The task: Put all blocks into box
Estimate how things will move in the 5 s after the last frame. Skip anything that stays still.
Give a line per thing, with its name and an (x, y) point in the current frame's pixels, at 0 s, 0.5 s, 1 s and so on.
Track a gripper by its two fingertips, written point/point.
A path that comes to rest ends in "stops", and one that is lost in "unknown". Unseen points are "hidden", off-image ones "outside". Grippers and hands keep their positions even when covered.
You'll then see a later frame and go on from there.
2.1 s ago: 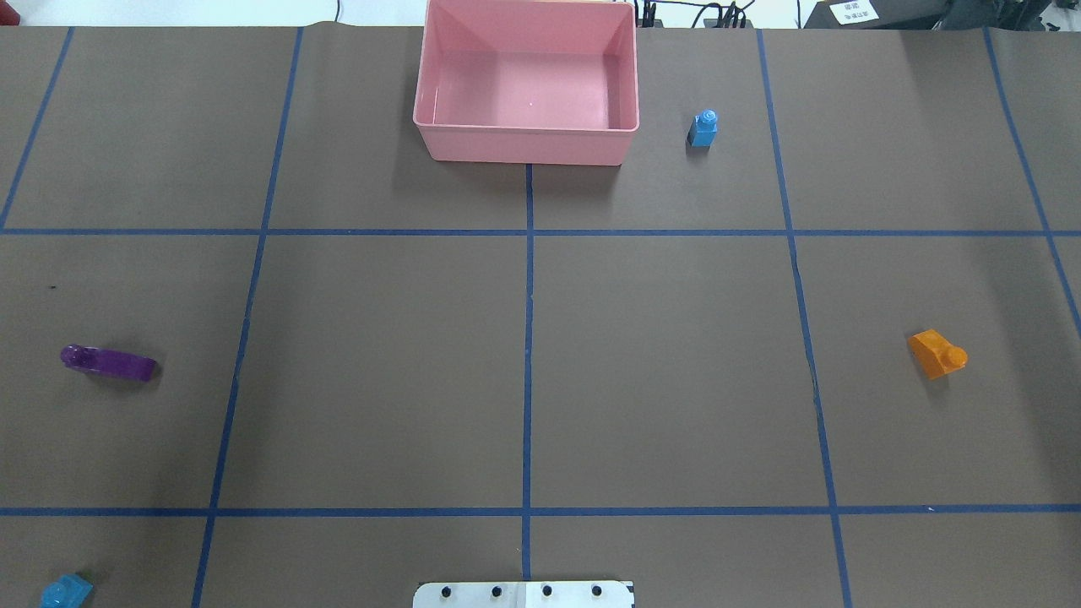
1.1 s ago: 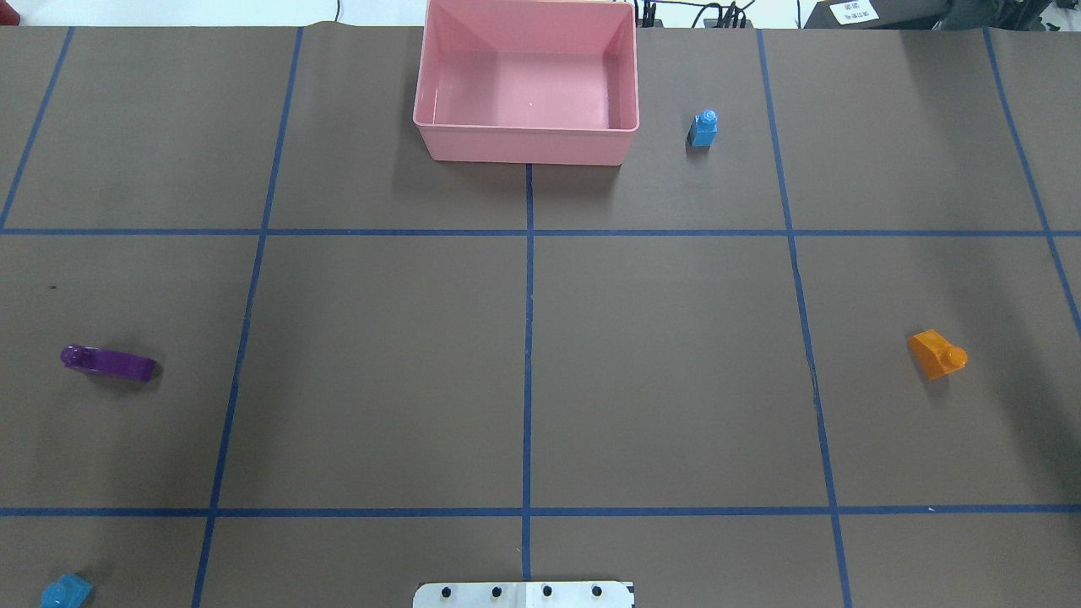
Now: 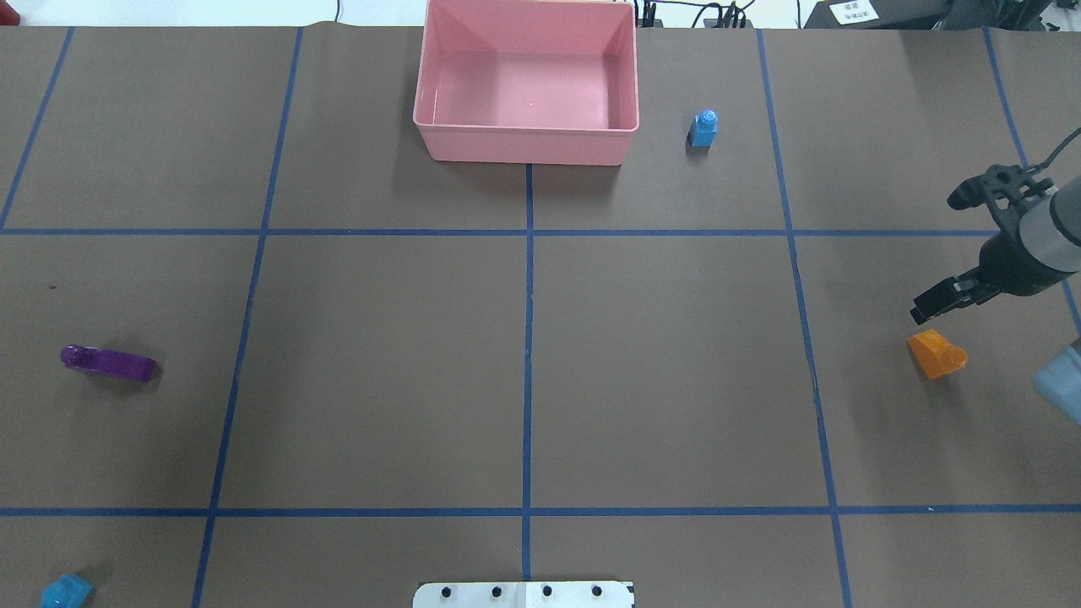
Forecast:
orange block: (936, 353) (936, 353) (945, 336) (955, 316) (948, 283) (897, 219) (838, 173) (785, 147) (734, 115) (681, 72) (637, 31)
robot's left gripper: outside outside outside outside outside (12, 279)/(41, 326) (59, 304)/(77, 358) (81, 317)/(97, 372) (89, 328)/(103, 382) (92, 340)/(105, 393) (91, 344)/(104, 395)
robot's right gripper: (916, 315)/(971, 297) (915, 349)/(968, 330) (918, 361)/(960, 346) (929, 351)/(949, 344) (939, 292)/(961, 287) (874, 220)/(897, 219) (819, 171)/(843, 175) (770, 147)/(794, 154) (719, 111)/(743, 119) (662, 62)/(687, 71) (621, 23)/(645, 31)

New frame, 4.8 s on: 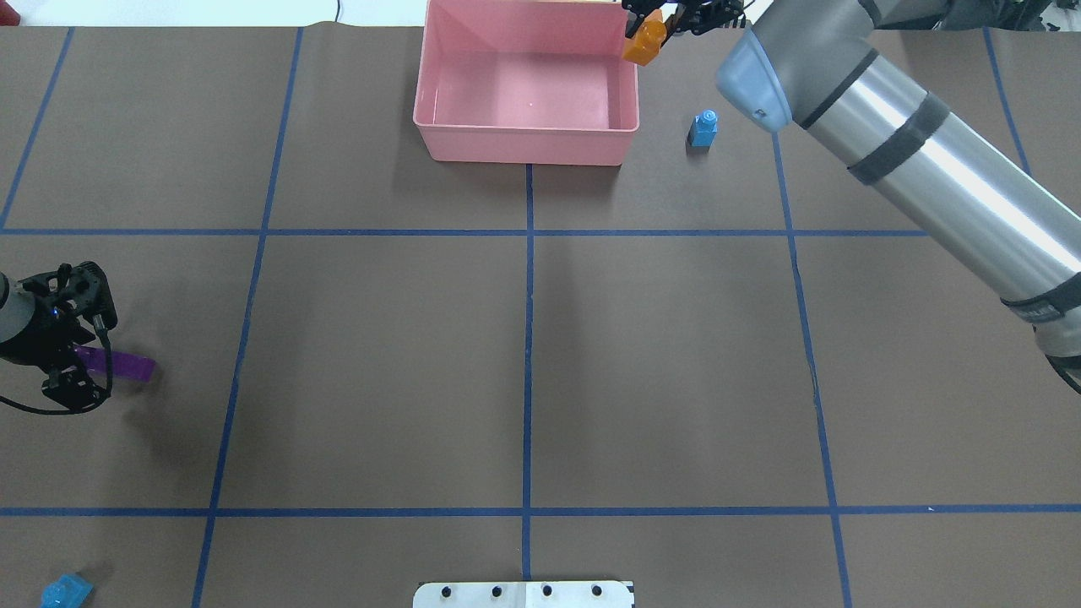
orange block: (645, 39) (620, 16) (599, 12) (571, 48) (554, 110) stops
purple block: (110, 363) (116, 362) (127, 355) (140, 353) (172, 292) (249, 190) (337, 76) (446, 18) (482, 25) (489, 33) (495, 54)
robot's left gripper: (91, 343)/(104, 395) (97, 350)/(110, 388) (112, 355)/(122, 373) (126, 353)/(135, 372) (155, 299)/(169, 314) (240, 203)/(259, 210) (338, 85)/(361, 85) (436, 17)/(460, 14) (481, 32)/(503, 30) (466, 39)/(488, 38) (481, 34)/(509, 33)
robot's right gripper: (632, 34)/(657, 43) (609, 8)/(634, 16) (584, 7)/(608, 14) (554, 46)/(577, 50) (548, 44)/(591, 51) (551, 29)/(613, 38) (628, 59)/(691, 54) (686, 92)/(745, 79) (697, 103)/(751, 90) (700, 113)/(750, 100) (687, 119)/(736, 105)

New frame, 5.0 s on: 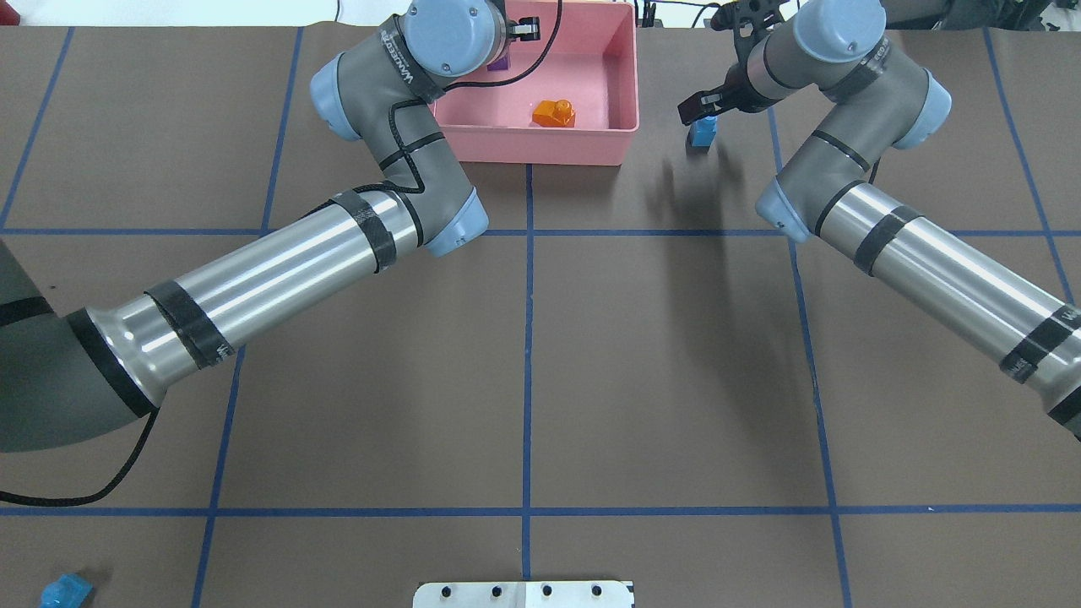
purple block: (495, 52) (508, 87) (513, 101) stops
small blue block: (703, 128) (703, 128) (703, 128) (699, 113) (691, 77) (683, 41) (644, 55) (601, 76) (571, 89) stops
robot's left gripper: (481, 34)/(508, 33) (479, 27)/(539, 23) (481, 10)/(546, 4) (376, 47)/(440, 46) (228, 86)/(295, 90) (89, 192)/(161, 204) (8, 295)/(78, 320) outside/(45, 403) outside/(35, 500) outside/(31, 586) (4, 588)/outside
robot's right gripper: (688, 119)/(737, 105) (679, 128)/(728, 114) (681, 134)/(727, 121) (690, 130)/(710, 124) (682, 91)/(702, 87) (671, 41)/(693, 38) (624, 12)/(647, 11) (568, 40)/(593, 37) (546, 14)/(605, 12) (581, 11)/(650, 14) (674, 60)/(754, 63)

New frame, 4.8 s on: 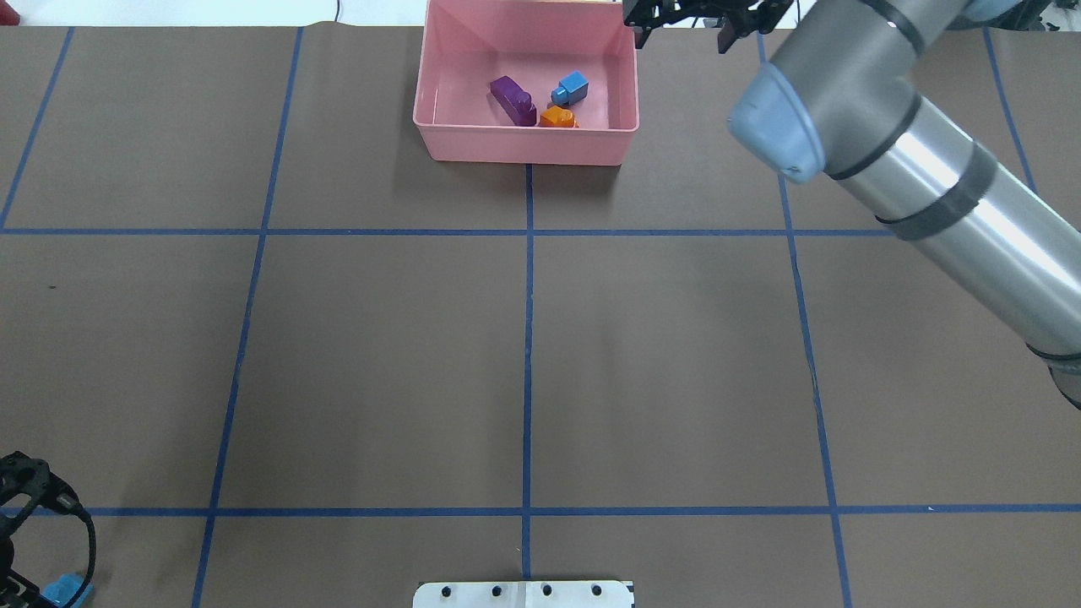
long blue block: (62, 598) (62, 598) (62, 598) (65, 598) (66, 595) (66, 582) (99, 489) (200, 341) (303, 239) (370, 194) (400, 188)
robot's left gripper: outside (4, 603)/outside (0, 606)/outside outside outside (43, 597)/outside (78, 490)/(96, 497) (176, 342)/(194, 344) (289, 237)/(309, 234) (355, 189)/(376, 184) (382, 190)/(403, 186)
robot's right gripper: (639, 42)/(715, 46) (724, 85)/(809, 83) (810, 113)/(900, 101) (899, 158)/(992, 135) (985, 193)/(1074, 161) (1059, 258)/outside (1075, 300)/outside outside outside outside outside

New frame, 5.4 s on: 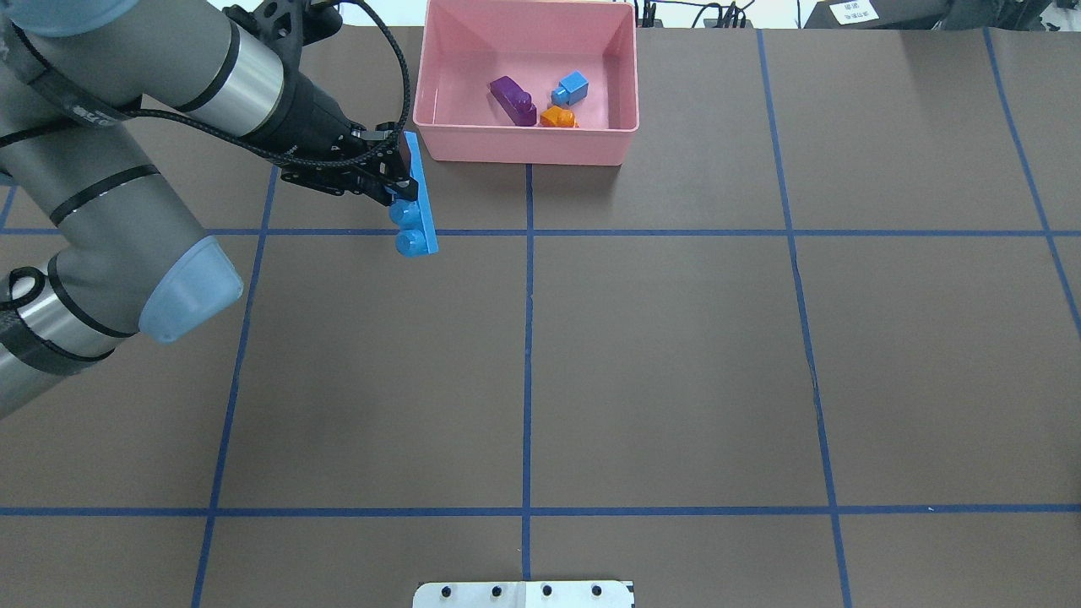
long blue block: (412, 194) (424, 191) (460, 158) (528, 102) (545, 44) (533, 40) (520, 78) stops
green block: hidden hidden hidden hidden hidden hidden hidden hidden (988, 55) (746, 39) (620, 36)
robot's left gripper: (393, 196)/(415, 192) (399, 197)/(421, 192) (442, 155)/(464, 151) (513, 94)/(535, 88) (526, 31)/(547, 25) outside (466, 12)/outside (389, 6)/outside (227, 13)/outside (123, 19)/(196, 16) (48, 40)/(124, 50)
robot's right gripper: outside outside outside outside outside outside outside outside (974, 36)/(1004, 25) (712, 21)/(739, 19) (585, 18)/(609, 21)

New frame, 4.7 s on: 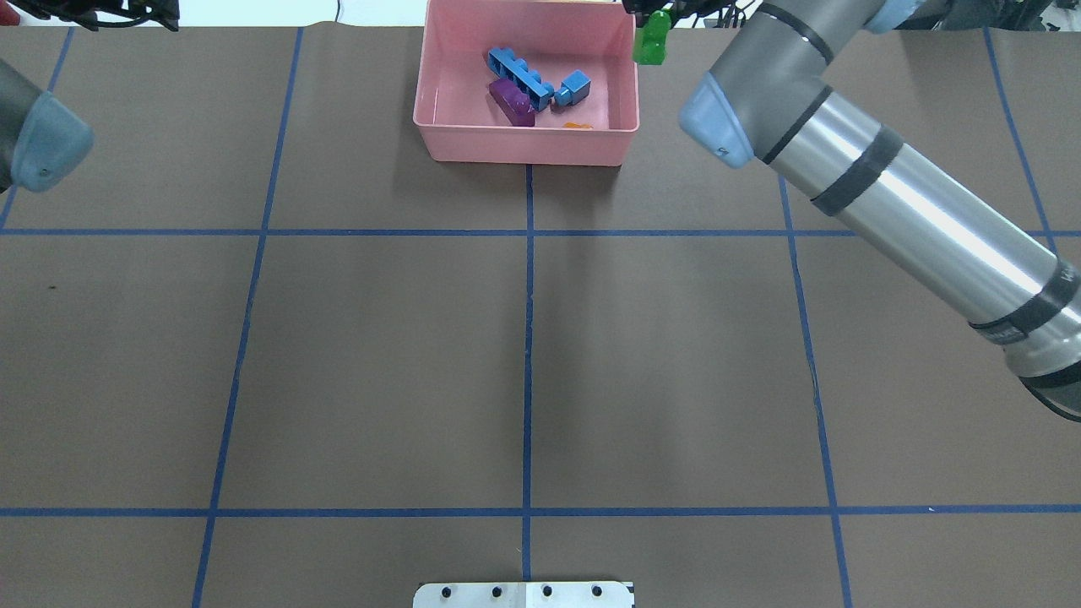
green block: (652, 37) (600, 35) (548, 95) (535, 128) stops
robot's left gripper: (96, 23)/(171, 24) (16, 70)/(91, 87) outside/(35, 178) outside outside outside outside outside outside outside outside
robot's right gripper: (642, 20)/(668, 21) (573, 19)/(596, 21) (564, 2)/(616, 8) outside outside (964, 74)/(1031, 62) (1037, 149)/outside (1076, 184)/outside outside stops

